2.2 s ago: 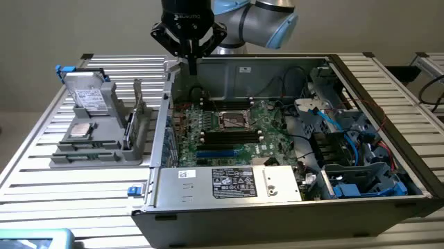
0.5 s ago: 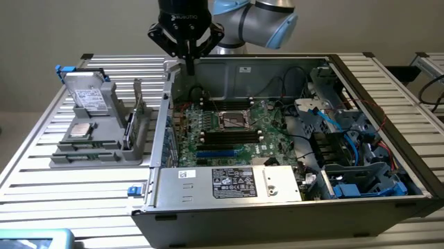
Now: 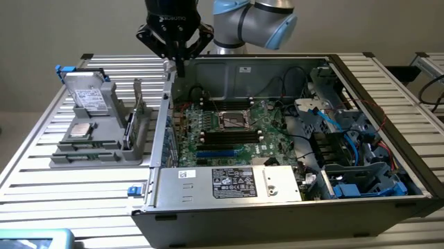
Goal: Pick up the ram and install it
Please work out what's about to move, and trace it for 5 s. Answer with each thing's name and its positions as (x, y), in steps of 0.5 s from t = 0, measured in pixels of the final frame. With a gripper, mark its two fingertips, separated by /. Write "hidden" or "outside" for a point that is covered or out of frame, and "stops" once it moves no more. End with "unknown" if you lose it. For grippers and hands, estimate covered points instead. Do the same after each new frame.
gripper: (181, 75)/(181, 75) (170, 77)/(170, 77) (159, 79)/(158, 79) (147, 82)/(147, 82) (139, 87)/(139, 87) (134, 93)/(134, 93) (123, 97)/(123, 97) (112, 99)/(112, 99) (102, 100)/(101, 100) (90, 102)/(90, 102) (80, 104)/(80, 104)

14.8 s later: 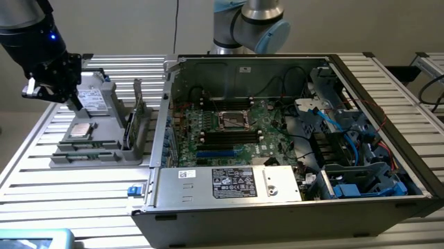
gripper: (76, 109)/(76, 109) (76, 109)/(76, 109) (77, 108)/(75, 111) (79, 106)/(72, 115) (76, 109)/(70, 119) (77, 112)/(70, 122) (78, 115)/(72, 125) (79, 118)/(74, 128) (80, 121)/(76, 130) (82, 124)/(77, 134) (83, 127)/(78, 137)

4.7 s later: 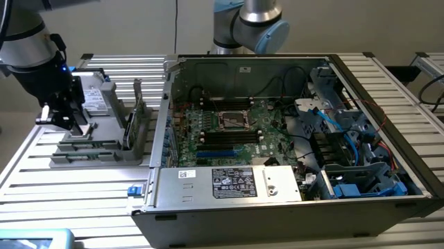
gripper: (82, 125)/(78, 135) (83, 128)/(79, 138) (84, 131)/(80, 140) (85, 133)/(81, 143) (86, 136)/(81, 145) (87, 137)/(83, 147) (88, 139)/(84, 148) (89, 141)/(85, 151) (90, 143)/(86, 153) (91, 145)/(87, 155) (92, 147)/(88, 157)

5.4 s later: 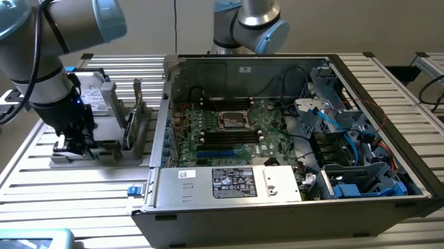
green RAM stick: (84, 157) (84, 157) (84, 157) (83, 155) (80, 150) (76, 145) (71, 138) (65, 131) (59, 125) (52, 117) (48, 112)
gripper: (92, 149)/(88, 158) (93, 150)/(89, 159) (93, 152)/(90, 159) (90, 152)/(90, 154) (88, 148)/(87, 149) (83, 142)/(83, 143) (78, 136)/(77, 137) (72, 129)/(72, 130) (67, 121)/(66, 123) (61, 115)/(60, 116) (58, 108)/(57, 110)

